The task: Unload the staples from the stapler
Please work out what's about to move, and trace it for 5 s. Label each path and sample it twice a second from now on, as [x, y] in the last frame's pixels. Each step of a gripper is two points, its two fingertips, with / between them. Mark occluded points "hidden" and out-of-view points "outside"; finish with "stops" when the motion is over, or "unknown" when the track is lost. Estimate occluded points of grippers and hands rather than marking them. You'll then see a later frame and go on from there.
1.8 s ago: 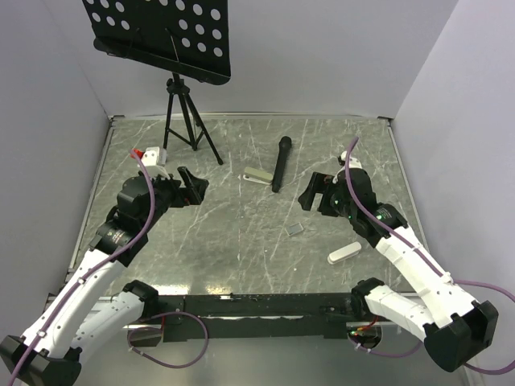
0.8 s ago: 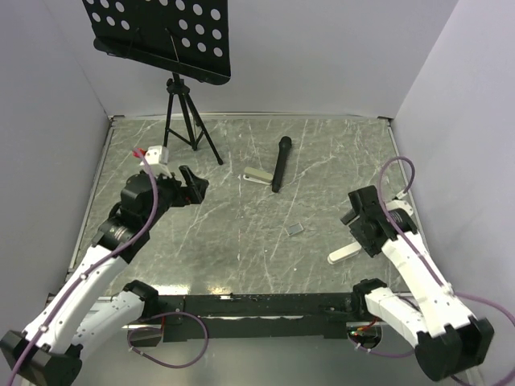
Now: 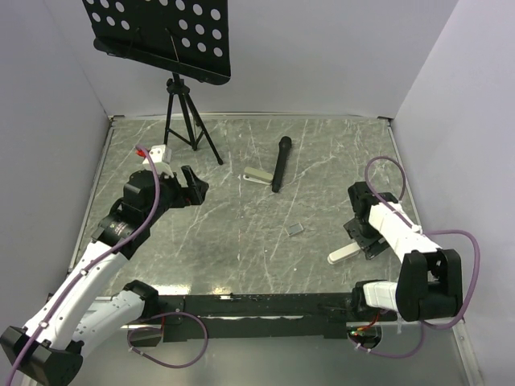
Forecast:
white stapler: [344, 253] [344, 253] [307, 232] [279, 224] [258, 225] [259, 222] [258, 222] [257, 226] [256, 232] [255, 233] [252, 230]
robot's left gripper: [181, 185]/[207, 184] [180, 185]/[205, 183] [191, 187]/[211, 187] [233, 190]/[243, 189] [245, 199]/[253, 199] [245, 204]/[252, 204] [246, 205]/[252, 205] [252, 213]/[253, 213] [251, 219]/[251, 219] [250, 219]/[250, 219] [238, 206]/[238, 206]
robot's right gripper: [354, 239]/[369, 258] [349, 245]/[355, 253] [313, 218]/[321, 221] [264, 209]/[271, 208] [251, 212]/[257, 210] [252, 208]/[259, 206] [248, 211]/[255, 208] [250, 215]/[257, 212] [247, 218]/[259, 213] [247, 220]/[256, 216] [257, 216]/[264, 213]

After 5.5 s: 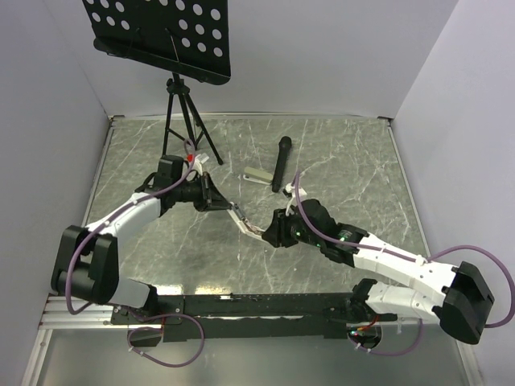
white stapler: [249, 226] [248, 226] [256, 228] [258, 227] [261, 225] [278, 222] [313, 220] [316, 228] [313, 227] [310, 221] hidden
robot's left gripper: [231, 206]/[231, 206] [230, 206]/[230, 206] [237, 207]/[237, 207] [239, 206]/[239, 206] [238, 205]/[239, 205] [232, 202]/[239, 203] [202, 200]/[214, 201] [191, 198]/[205, 198] [188, 197]/[202, 197] [188, 197]/[202, 197] [197, 203]/[210, 201]
robot's right gripper: [264, 236]/[272, 233] [263, 238]/[274, 235] [262, 226]/[279, 220] [248, 238]/[261, 233] [252, 232]/[259, 229] [273, 228]/[282, 227] [318, 217]/[329, 216] [321, 223]/[329, 220] [317, 217]/[324, 214] [320, 221]/[326, 216] [315, 207]/[324, 203]

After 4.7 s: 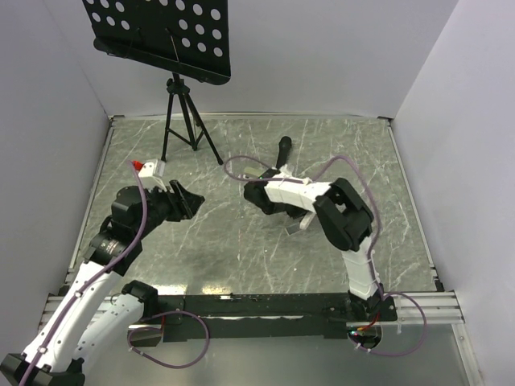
white stapler: [309, 219] hidden hidden hidden hidden [255, 219] [257, 219] [260, 223] [262, 223] [264, 223] [272, 223]
robot's left gripper: [189, 197]/[203, 197] [208, 207]/[219, 203] [232, 196]/[241, 191] [241, 198]/[248, 193] [246, 196]/[246, 195] [246, 201]/[246, 200] [247, 201]/[247, 201] [251, 203]/[251, 203] [252, 204]/[252, 204] [255, 203]/[256, 203] [253, 194]/[258, 191]
robot's right gripper: [314, 210]/[322, 205] [301, 209]/[312, 205] [269, 216]/[279, 211] [261, 213]/[272, 208] [260, 211]/[270, 207] [248, 226]/[268, 214] [263, 211]/[284, 202] [255, 224]/[269, 214] [255, 221]/[262, 213] [258, 220]/[264, 215] [267, 220]/[274, 216]

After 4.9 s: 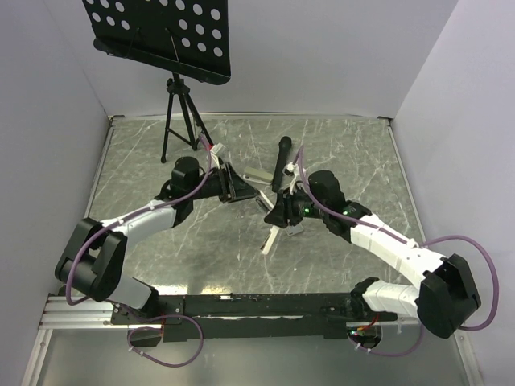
white stapler: [270, 221] [279, 231] [270, 238] [267, 248] [266, 258] [266, 262] [276, 245] [263, 212] [262, 212] [266, 214] [281, 211]
robot's left gripper: [254, 195]/[259, 192] [237, 199]/[247, 195] [237, 195]/[248, 197] [231, 207]/[236, 230] [242, 220]/[242, 247] [249, 235]/[246, 256] [250, 237]/[251, 243] [241, 220]/[245, 223] [240, 223]/[244, 225] [243, 224]/[246, 226] [240, 219]/[254, 229]
robot's right gripper: [265, 219]/[272, 214] [277, 230]/[286, 227] [264, 235]/[271, 231] [261, 244]/[265, 240] [259, 257]/[262, 252] [255, 259]/[258, 254] [256, 250]/[265, 237] [273, 224]/[289, 213] [277, 219]/[286, 214] [283, 218]/[289, 215] [296, 214]/[303, 213]

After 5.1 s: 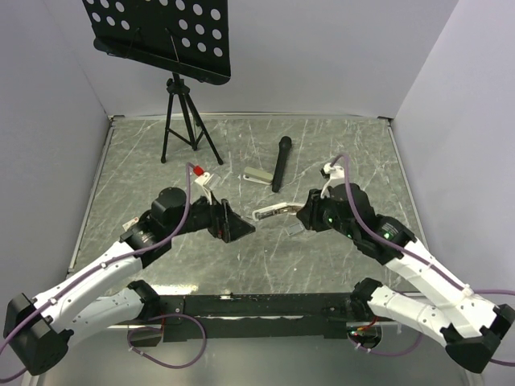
white stapler: [283, 211] [318, 203] [326, 206] [324, 209] stops
robot's left gripper: [240, 217]/[254, 227] [216, 193]/[240, 205] [205, 195]/[230, 206] [204, 197]/[230, 207] [203, 198]/[229, 209] [200, 197]/[227, 207] [173, 185]/[203, 190] stops
robot's right gripper: [298, 213]/[305, 212] [331, 203]/[339, 205] [337, 208]/[344, 210] [334, 211]/[341, 213] [332, 209]/[344, 213] [330, 205]/[349, 211] [301, 177]/[323, 177] [252, 163]/[270, 159] [247, 174]/[265, 171] [249, 178]/[260, 176] [256, 176]/[264, 174]

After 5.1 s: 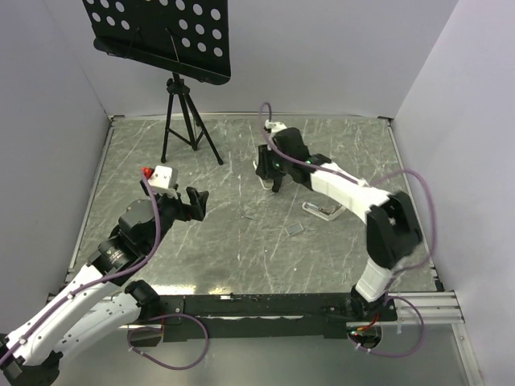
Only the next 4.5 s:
olive green stapler: [264, 175] [267, 198] [261, 200] [251, 206] [246, 207] [241, 210] [236, 214] [234, 213] [225, 209] [224, 213]
robot's left gripper: [178, 185]/[207, 191] [210, 178]/[228, 182] [229, 192]/[238, 196] [229, 196]/[235, 197] [229, 198]/[233, 199] [229, 202]/[230, 201] [226, 203]/[226, 203] [225, 203]/[225, 203] [213, 198]/[213, 198] [211, 204]/[211, 204]
robot's right gripper: [257, 172]/[265, 170] [263, 199]/[269, 194] [256, 201]/[262, 195] [243, 208]/[249, 202] [237, 210]/[243, 204] [232, 212]/[238, 206] [219, 201]/[236, 189] [223, 201]/[229, 197] [232, 207]/[240, 201] [243, 228]/[253, 222]

